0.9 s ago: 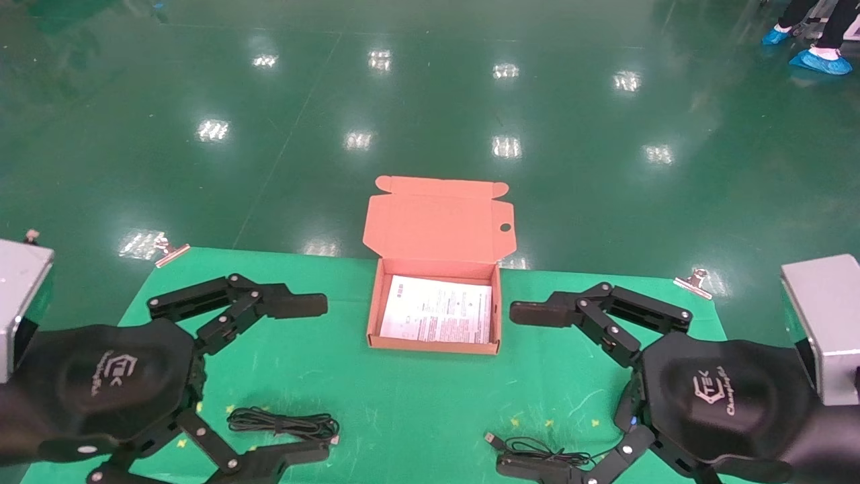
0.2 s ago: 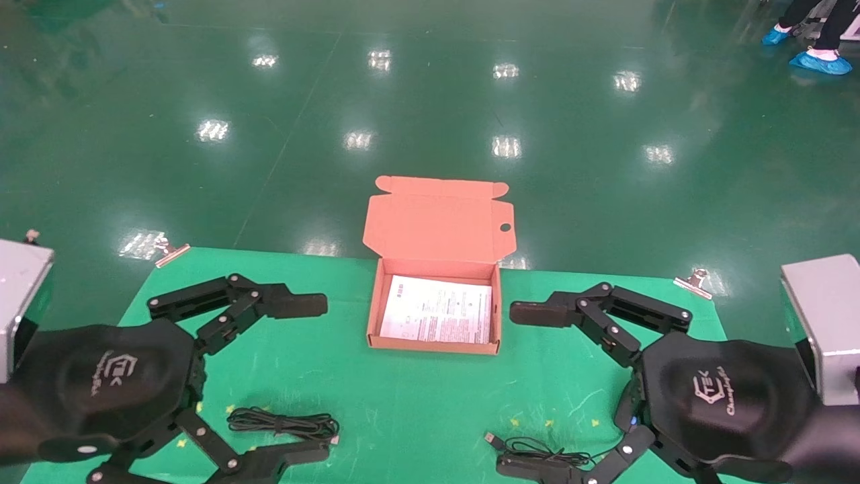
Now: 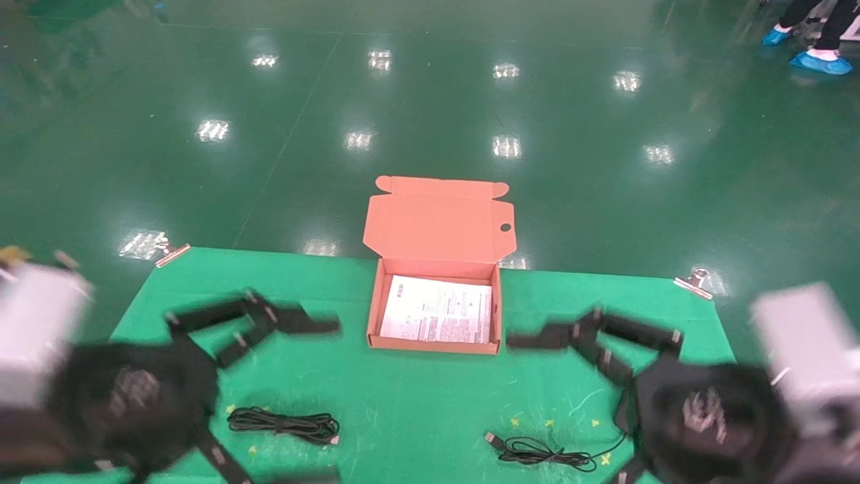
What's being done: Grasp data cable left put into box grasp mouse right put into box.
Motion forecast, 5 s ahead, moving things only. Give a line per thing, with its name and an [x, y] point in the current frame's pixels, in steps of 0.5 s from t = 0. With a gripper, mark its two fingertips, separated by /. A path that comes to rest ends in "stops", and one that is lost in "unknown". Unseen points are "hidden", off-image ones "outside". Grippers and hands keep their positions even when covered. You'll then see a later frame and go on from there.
black coiled data cable: [284, 425] [284, 425] [284, 425] [284, 425] [284, 425] [284, 425] [284, 425] [285, 421] [284, 421] [267, 284] [290, 186]
black wired mouse: [636, 405] [636, 405] [636, 405] [636, 405] [636, 405] [636, 405] [636, 405] [636, 405] [636, 405] [606, 327] [519, 216]
robot's left gripper: outside/[337, 367] outside/[345, 431] [289, 483]/[318, 419] [274, 469]/[296, 413] [275, 456]/[288, 402] [276, 452]/[288, 401] [281, 445]/[289, 407] [285, 435]/[289, 418] [280, 425]/[281, 421] [253, 323]/[253, 320] [301, 186]/[301, 183]
robot's right gripper: [521, 483]/[520, 371] outside/[546, 424] outside/[598, 438] outside/[587, 435] outside/[562, 433] outside/[556, 432] [567, 482]/[557, 437] [563, 470]/[558, 449] [571, 457]/[570, 451] [602, 330]/[602, 325] [513, 147]/[514, 142]

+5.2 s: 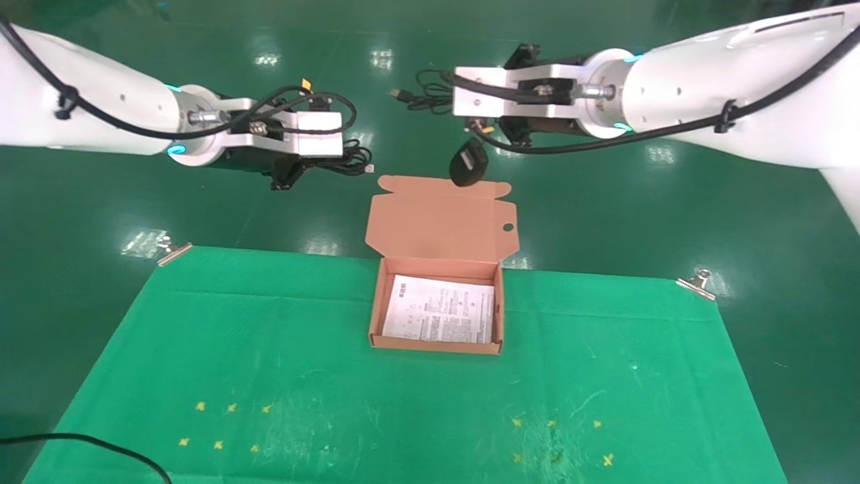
black coiled data cable: [310, 156] [257, 187] [244, 196] [231, 205] [274, 228] [355, 261] [435, 294] [426, 322] [425, 332] stops
black wired mouse: [469, 163] [500, 227] [469, 261] [437, 294] [425, 310] [426, 314] [427, 317] [422, 314] stops
robot's left gripper: [307, 170]/[307, 167] [259, 194]/[259, 191] [225, 212]/[226, 209] [225, 212]/[225, 209] [230, 213]/[230, 211] [331, 241]/[331, 238] [420, 281]/[420, 279] [427, 290]/[428, 286] [428, 228]/[431, 213] [406, 231]/[406, 196] [396, 307]/[384, 258]
robot's right gripper: [486, 120]/[486, 115] [464, 159]/[464, 155] [414, 217]/[414, 212] [423, 264]/[424, 260] [434, 282]/[434, 276] [499, 255]/[502, 235] [585, 250]/[592, 206] [589, 254]/[598, 199] [590, 188]/[605, 128] [590, 175]/[607, 113] [551, 270]/[569, 215]

